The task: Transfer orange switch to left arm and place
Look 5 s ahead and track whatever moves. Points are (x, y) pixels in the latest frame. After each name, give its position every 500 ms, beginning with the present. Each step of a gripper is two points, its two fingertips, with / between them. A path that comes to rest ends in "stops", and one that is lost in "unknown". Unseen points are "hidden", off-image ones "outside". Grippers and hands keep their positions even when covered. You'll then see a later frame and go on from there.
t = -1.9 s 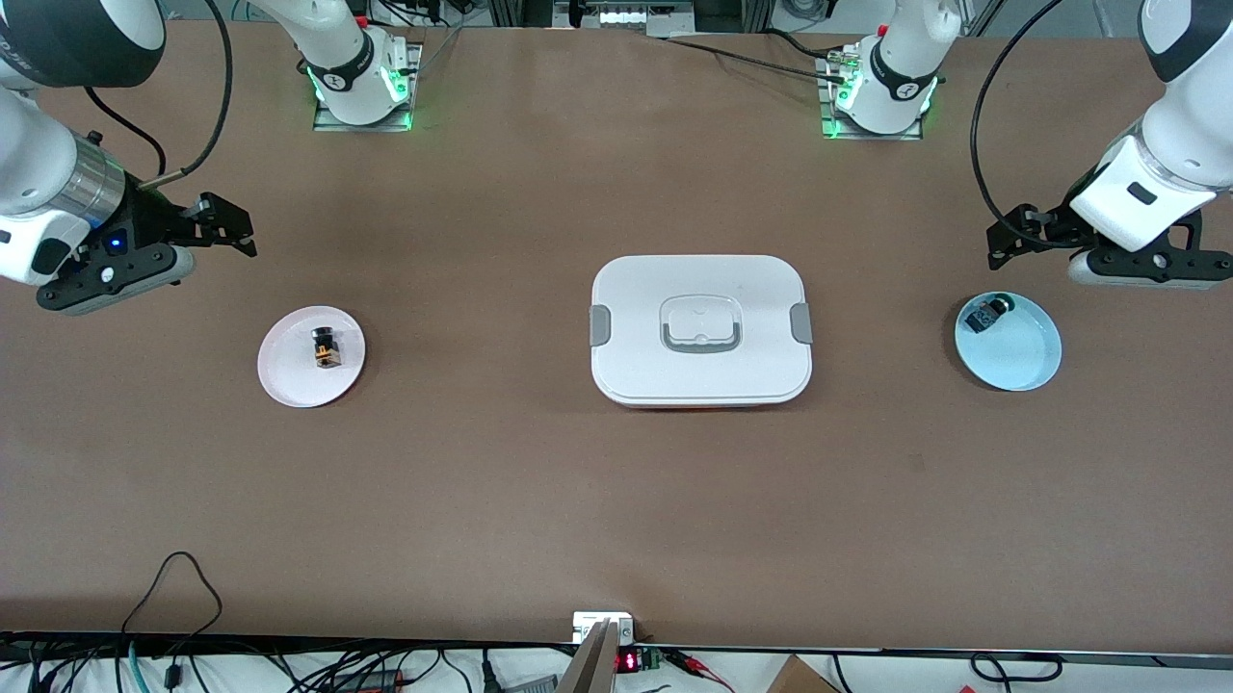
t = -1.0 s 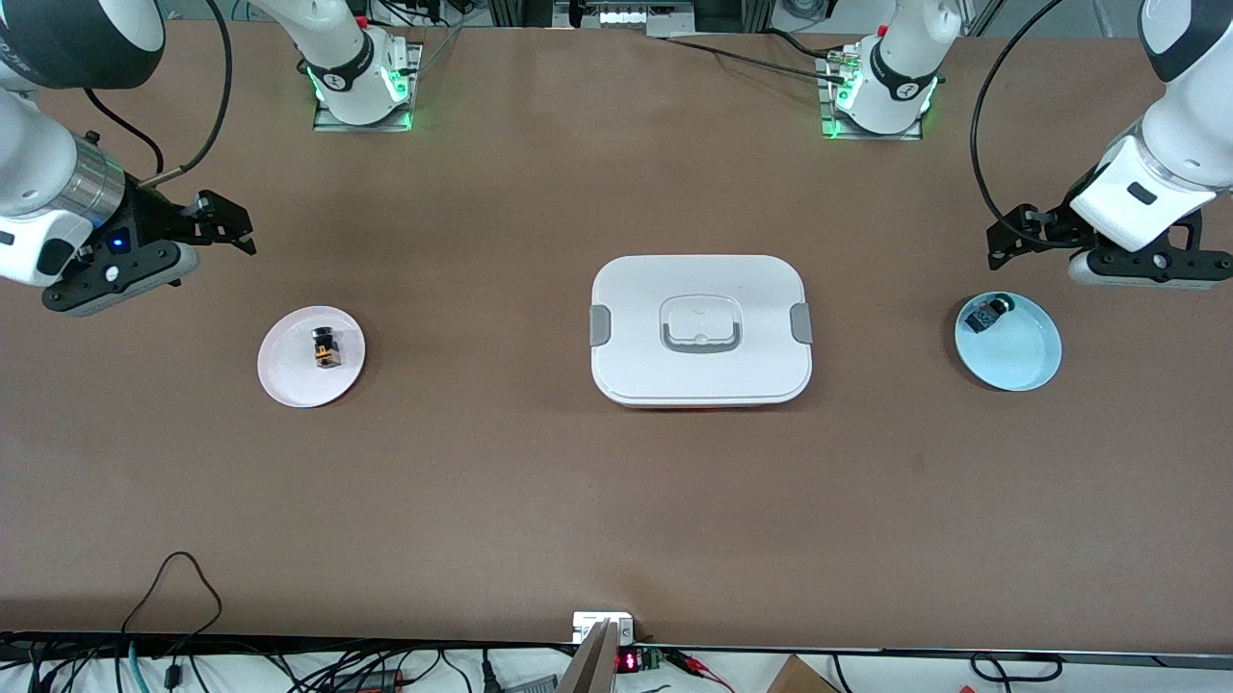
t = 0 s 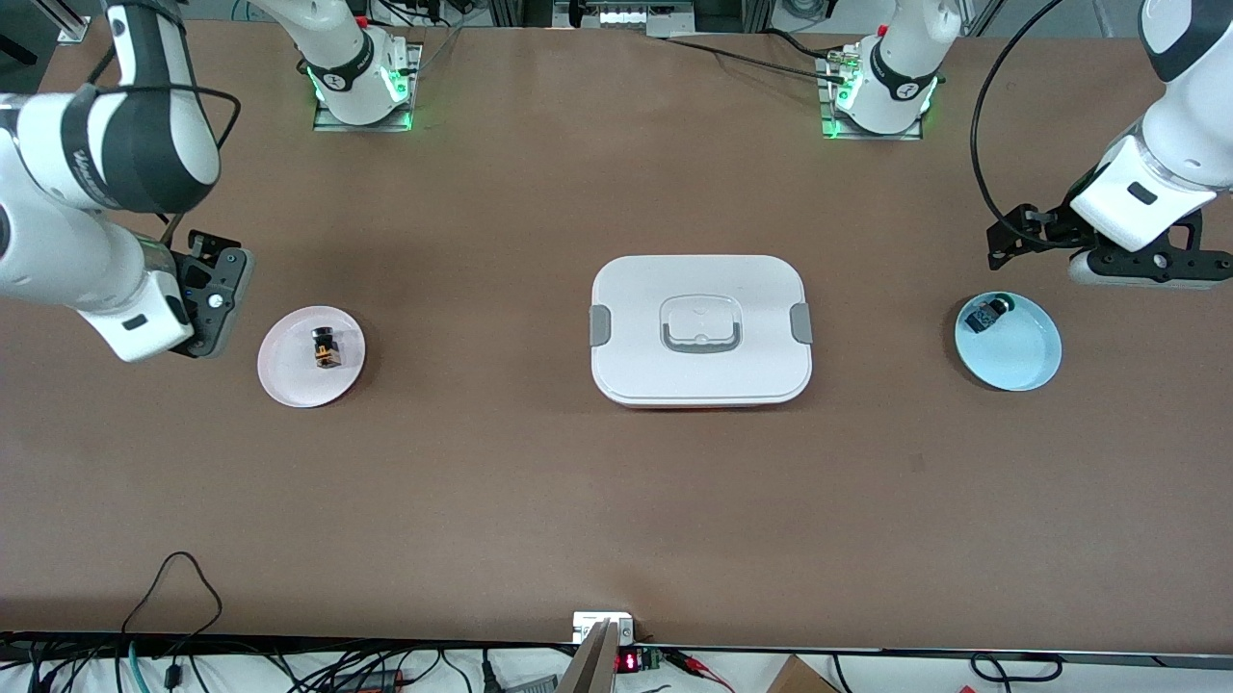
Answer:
robot's right gripper: (218, 335)/(241, 274) (257, 368)/(252, 309) (291, 373)/(274, 321) (318, 374)/(298, 327) (325, 367)/(309, 321) (326, 367)/(312, 322) (327, 368)/(313, 323) (328, 368)/(314, 323) (328, 367)/(316, 324) (329, 363)/(319, 330) (337, 365)/(327, 331)

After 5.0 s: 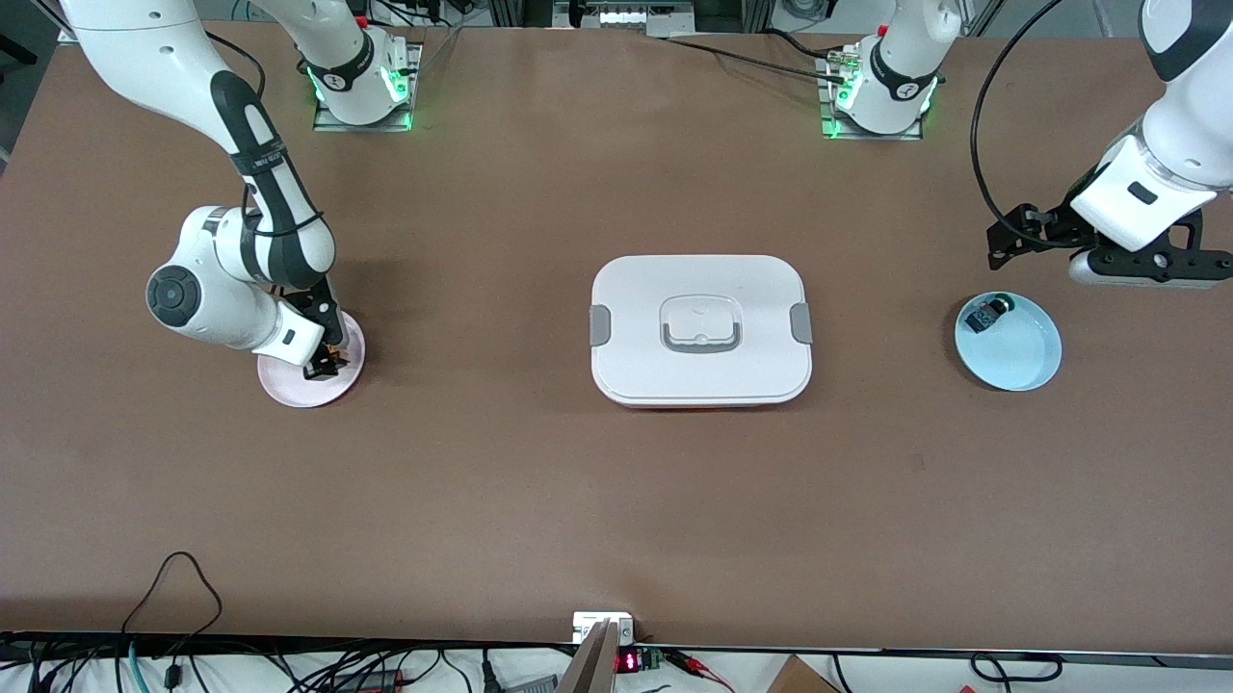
orange and black switch: (333, 346) (383, 329) (481, 303) (577, 279) (659, 265) (699, 257) (709, 252) stops
robot's left gripper: (993, 263)/(1067, 267) (993, 263)/(1067, 266) (995, 263)/(1070, 266) (994, 261)/(1068, 264) (969, 248)/(1037, 253) (874, 223)/(911, 234) (800, 251)/(802, 253) (749, 258)/(738, 254) (715, 257)/(707, 254) stops
robot's right gripper: (338, 364)/(328, 330) (384, 347)/(373, 309) (486, 330)/(479, 285) (583, 299)/(579, 249) (663, 288)/(666, 235) (702, 279)/(709, 226) (709, 278)/(717, 225) (717, 276)/(725, 221) stops

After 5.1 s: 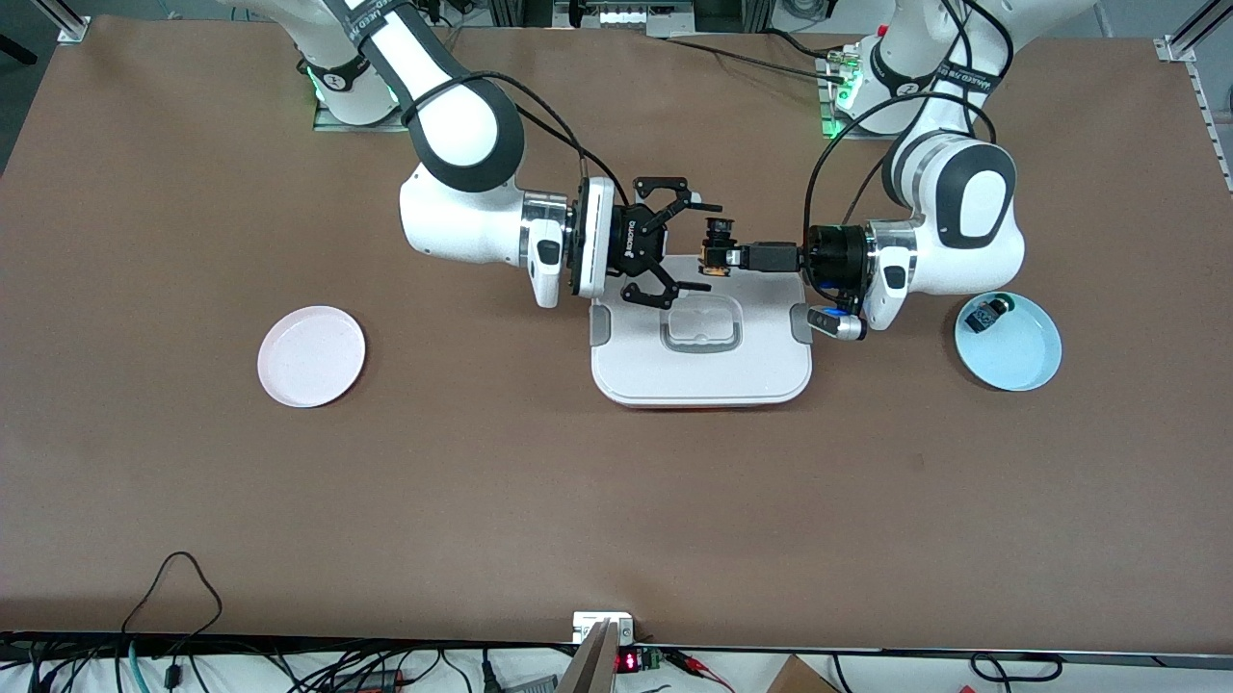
orange and black switch: (717, 248) (723, 245) (766, 257) (856, 283) (968, 318) (1028, 351) (1024, 356) stops
robot's left gripper: (706, 257)/(703, 256) (707, 255)/(707, 256) (745, 262)/(754, 269) (836, 283)/(851, 296) (967, 315)/(978, 333) (1034, 348)/(1040, 368) (1012, 348)/(1016, 367) (1006, 346)/(1010, 367) (1015, 324)/(1024, 374) (1041, 286)/(1065, 339) (1017, 272)/(1078, 307)
robot's right gripper: (712, 283)/(721, 213) (690, 303)/(700, 229) (583, 319)/(576, 243) (432, 303)/(410, 231) (349, 290)/(334, 220) (265, 252)/(285, 185) (233, 227)/(281, 172) (194, 273)/(255, 225) (174, 268)/(245, 239) (158, 262)/(232, 238) (147, 256)/(223, 237)

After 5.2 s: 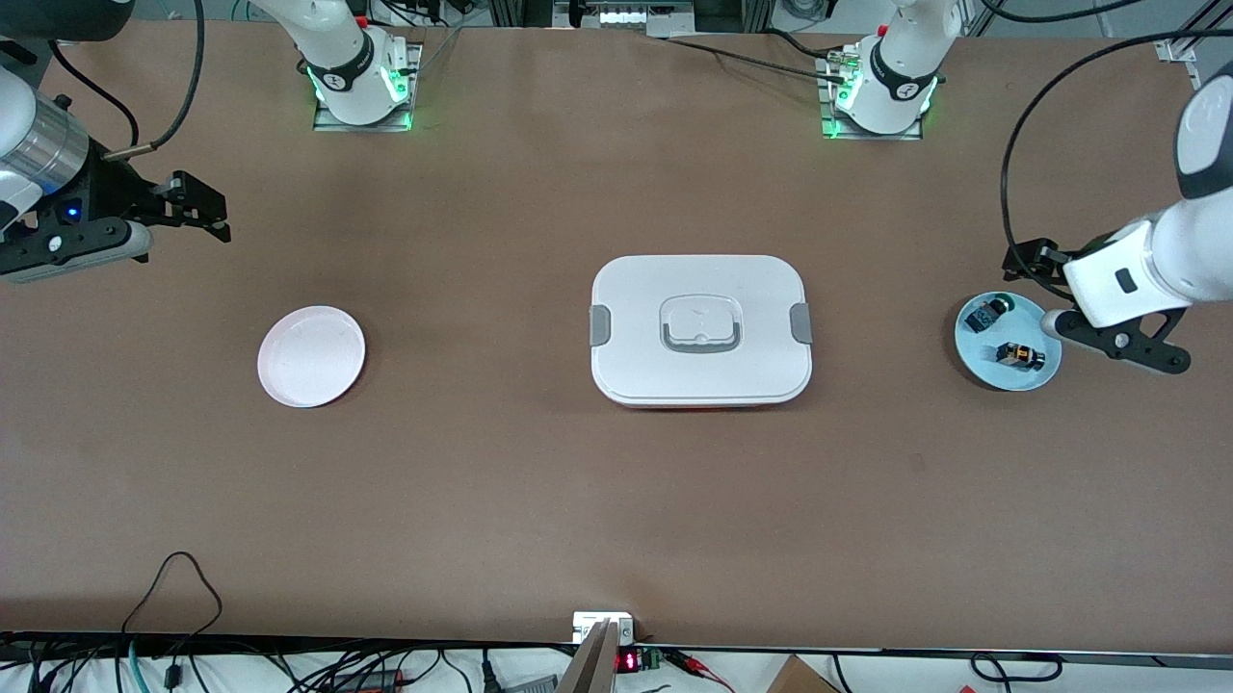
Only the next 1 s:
robot's left gripper: (1009, 273)/(1079, 298) (1008, 299)/(1081, 292) (997, 273)/(1070, 270)

